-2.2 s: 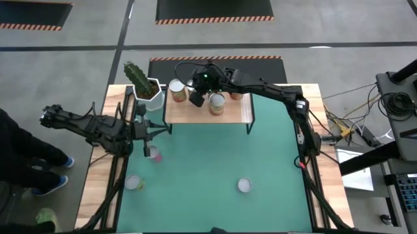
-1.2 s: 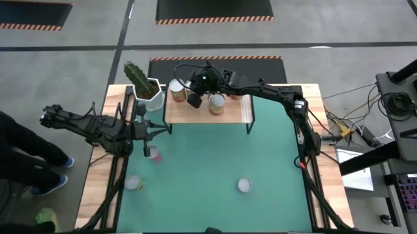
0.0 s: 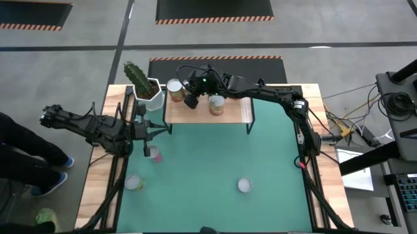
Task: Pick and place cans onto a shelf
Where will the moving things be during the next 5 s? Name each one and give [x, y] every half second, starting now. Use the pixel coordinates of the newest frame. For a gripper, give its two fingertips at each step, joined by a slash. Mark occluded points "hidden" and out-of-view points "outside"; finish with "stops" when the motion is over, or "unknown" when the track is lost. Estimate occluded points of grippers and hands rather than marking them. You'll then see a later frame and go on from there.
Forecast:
robot's left gripper: [169, 127]/[169, 127] [169, 127]/[169, 127] [169, 127]/[169, 127] [169, 127]/[169, 127] [169, 127]/[169, 128] [169, 127]/[169, 128] [171, 128]/[171, 129] [171, 128]/[171, 129] [170, 132]/[170, 132] [161, 159]/[161, 159] [152, 156]/[153, 158]
robot's right gripper: [186, 86]/[186, 86] [184, 85]/[184, 85] [183, 85]/[183, 85] [186, 84]/[186, 83] [196, 87]/[196, 86] [196, 86]/[196, 86] [196, 111]/[196, 111] [211, 162]/[211, 162] [220, 165]/[220, 165] [224, 153]/[223, 153] [223, 151]/[223, 151]

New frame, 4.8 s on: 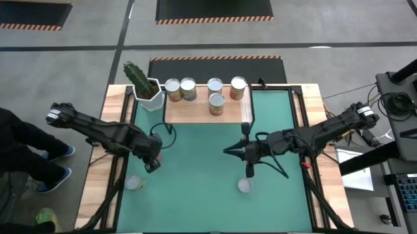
pink and teal can: [154, 154] [154, 154] hidden hidden hidden hidden hidden [181, 120] [186, 112] [189, 110] [191, 110]
robot's left gripper: [155, 158]/[155, 158] [150, 148]/[155, 156] [149, 146]/[156, 157] [149, 146]/[157, 156] [149, 147]/[157, 156] [152, 149]/[158, 158] [168, 132]/[174, 143] [170, 108]/[178, 118] [179, 103]/[186, 115] [184, 101]/[190, 112] [186, 100]/[192, 112]
robot's right gripper: [223, 151]/[223, 151] [224, 152]/[224, 152] [224, 152]/[224, 152] [224, 152]/[224, 152] [224, 152]/[224, 152] [224, 152]/[224, 152] [224, 152]/[224, 152] [225, 148]/[225, 148] [232, 146]/[232, 146] stops

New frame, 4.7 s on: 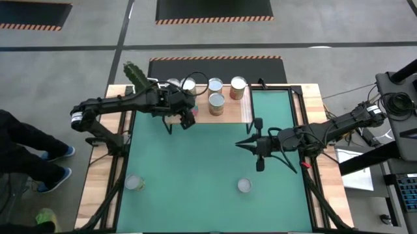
robot's left gripper: [184, 101]/[191, 112] [186, 101]/[193, 112] [187, 100]/[194, 111] [188, 99]/[195, 111] [188, 99]/[195, 111] [188, 97]/[196, 111] [189, 100]/[192, 113] [195, 105]/[195, 105] [191, 104]/[191, 104] [188, 103]/[188, 103] [184, 104]/[184, 104]

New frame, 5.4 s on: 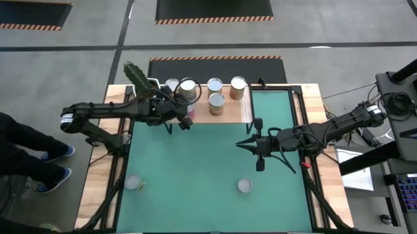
pink and teal can: [188, 109] hidden hidden hidden hidden hidden [177, 110] stops
robot's left gripper: [185, 103]/[185, 103] [190, 103]/[190, 103] [186, 102]/[186, 102] [181, 102]/[181, 102] [180, 102]/[180, 102] [180, 105]/[180, 105] [185, 140]/[185, 140] [177, 153]/[177, 153] [170, 139]/[170, 139] stops
robot's right gripper: [236, 145]/[236, 145] [236, 145]/[236, 145] [236, 145]/[236, 145] [236, 145]/[236, 145] [236, 145]/[236, 145] [236, 145]/[236, 145] [236, 145]/[236, 145] [232, 155]/[232, 155] [238, 171]/[238, 171] [247, 179]/[247, 179] [245, 185]/[246, 178]

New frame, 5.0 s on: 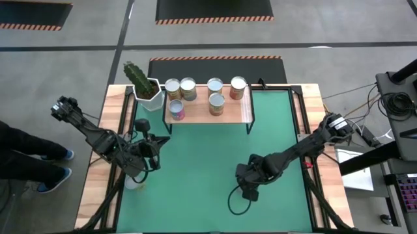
silver-topped brown-label can: hidden hidden hidden [234, 179] [214, 166] [200, 146] [191, 136] [190, 126] [193, 115] [194, 110] [194, 110]
robot's left gripper: [170, 137]/[170, 137] [170, 137]/[170, 137] [170, 137]/[170, 137] [168, 133]/[168, 133] [163, 129]/[163, 129] [161, 127]/[161, 127] stops
robot's right gripper: [245, 185]/[246, 178] [242, 184]/[243, 176] [242, 181]/[242, 181] [235, 176]/[235, 176] [214, 160]/[214, 159] [201, 137]/[201, 137] [191, 131]/[191, 131] [191, 112]/[191, 112] [194, 107]/[194, 107] stops

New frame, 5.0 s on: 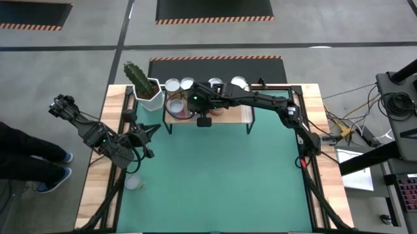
robot's right gripper: [195, 107]/[195, 106] [194, 108]/[194, 104] [192, 119]/[192, 119] [197, 118]/[197, 118] [192, 112]/[192, 112] [192, 112]/[192, 112] [193, 116]/[193, 116] [195, 117]/[195, 117] [195, 113]/[195, 113] [193, 116]/[193, 116] [198, 116]/[198, 116]

